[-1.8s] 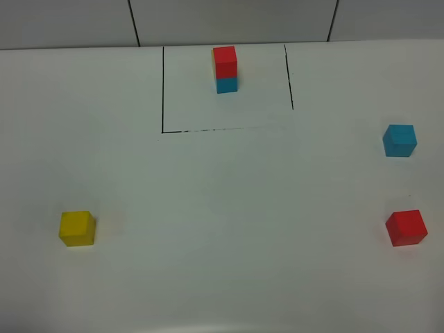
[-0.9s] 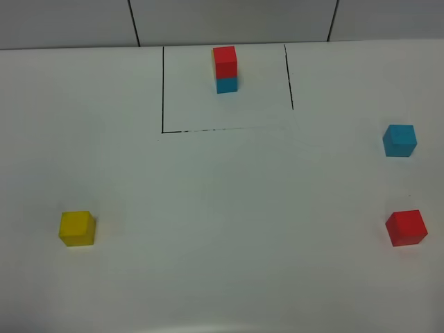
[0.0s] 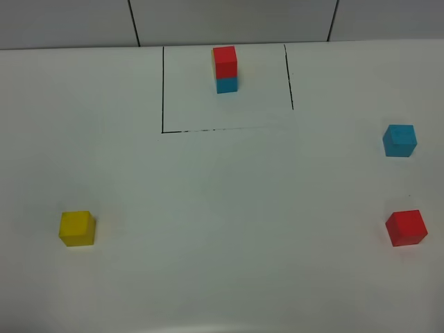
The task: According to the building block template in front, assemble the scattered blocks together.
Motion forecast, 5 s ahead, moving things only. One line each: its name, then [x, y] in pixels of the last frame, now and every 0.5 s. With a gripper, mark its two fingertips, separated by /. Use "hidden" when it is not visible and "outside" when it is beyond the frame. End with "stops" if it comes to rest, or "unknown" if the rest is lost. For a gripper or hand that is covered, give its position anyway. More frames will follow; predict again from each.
yellow cube: [77, 228] [77, 228] [77, 228] [77, 228] [77, 228] [77, 228] [74, 228] [71, 228] [74, 220] [97, 190] [161, 151]
left gripper: outside outside [38, 232]/[0, 248] [64, 229]/[3, 237] [83, 225]/[15, 229] [88, 224]/[21, 227] [87, 227]/[30, 228] [84, 230]/[40, 230] [86, 227]/[54, 223] [106, 198]/[80, 187] [169, 160]/[151, 144]

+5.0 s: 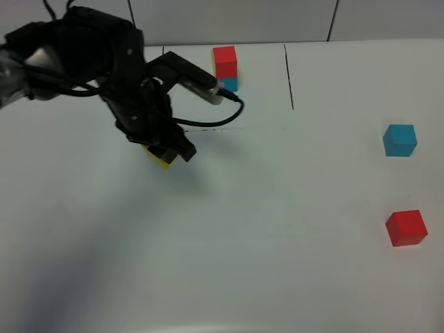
yellow cube: [161, 151] [222, 153] [234, 164] [235, 168] stops
left gripper: [169, 160]/[151, 144] [224, 164]/[215, 145] [233, 176]/[230, 155] [235, 182]/[234, 159] [235, 185]/[235, 160] [235, 185]/[235, 160] [232, 194]/[232, 149] [236, 171]/[227, 134] [199, 123]/[166, 87] [122, 73]/[67, 54] [60, 90]/[13, 83]

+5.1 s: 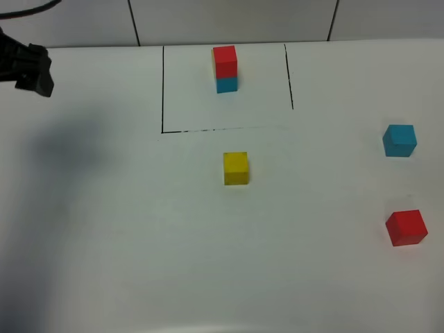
left gripper: [46, 95]/[0, 90] [7, 134]/[0, 140] outside outside outside outside outside outside outside outside outside

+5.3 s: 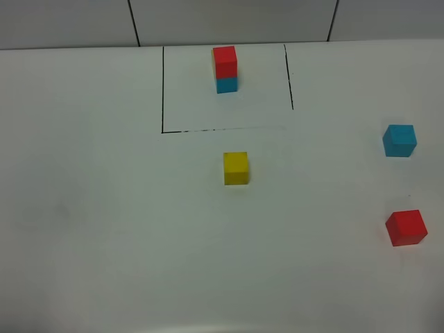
blue cube: [400, 140] [400, 140] [400, 140] [400, 140] [400, 140] [400, 140] [386, 152] [330, 157] [279, 161] [272, 165] [264, 168]
right gripper: outside outside [395, 142]/[443, 136] [377, 140]/[440, 131] [374, 144]/[434, 138] [382, 147]/[421, 142] [376, 159]/[399, 148] [329, 167]/[336, 148] [283, 173]/[282, 151] [274, 177]/[274, 155] [266, 180]/[267, 158]

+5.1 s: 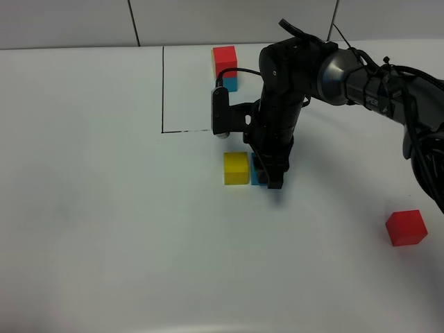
right gripper: [264, 181]/[266, 159] [261, 182]/[263, 159] [261, 182]/[262, 159] [264, 182]/[266, 157] [278, 180]/[283, 150] [292, 179]/[300, 142] [332, 207]/[356, 173] [349, 223]/[377, 188] [359, 230]/[386, 195] [360, 223]/[390, 190] [385, 237]/[427, 211]

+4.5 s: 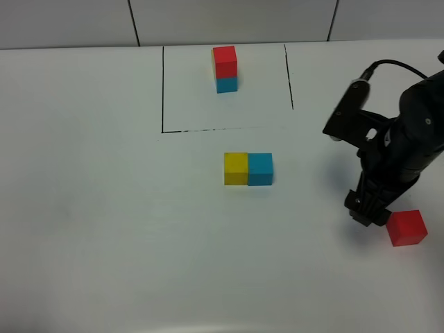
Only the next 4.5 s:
red cube: [407, 228] [407, 228] [407, 228] [403, 223] [392, 206] [337, 180] [277, 154] [259, 148] [257, 150] [258, 153]
right gripper: [360, 223]/[391, 189] [385, 237]/[427, 211] [385, 231]/[439, 217] [384, 229]/[435, 219] [379, 216]/[407, 202] [331, 192]/[344, 174] [277, 169]/[278, 145] [259, 162]/[260, 139] [257, 164]/[259, 141] [258, 167]/[259, 144]

